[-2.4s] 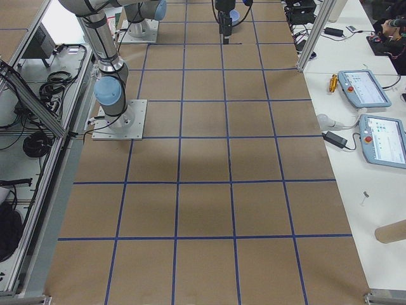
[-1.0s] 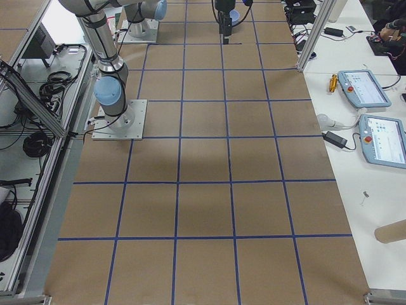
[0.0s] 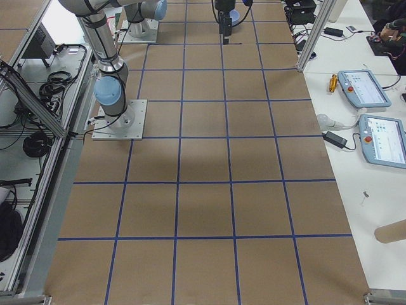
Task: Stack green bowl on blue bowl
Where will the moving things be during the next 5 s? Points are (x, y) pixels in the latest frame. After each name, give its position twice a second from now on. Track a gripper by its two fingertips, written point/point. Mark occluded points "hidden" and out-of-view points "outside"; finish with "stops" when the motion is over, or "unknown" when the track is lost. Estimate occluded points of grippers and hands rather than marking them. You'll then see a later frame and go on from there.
robot's left gripper: outside outside outside outside outside outside outside outside outside outside (218, 8)/(217, 8)

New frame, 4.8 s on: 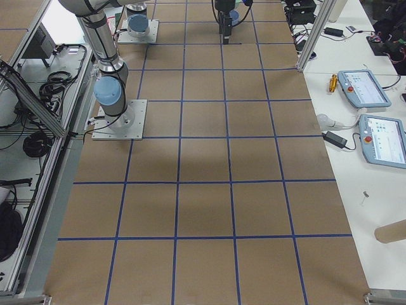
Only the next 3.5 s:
green bowl: hidden (236, 6) (233, 14) stops
robot's left gripper: (218, 5)/(217, 6) (219, 11)/(218, 11) (221, 8)/(215, 11) outside/(213, 2) outside outside stops

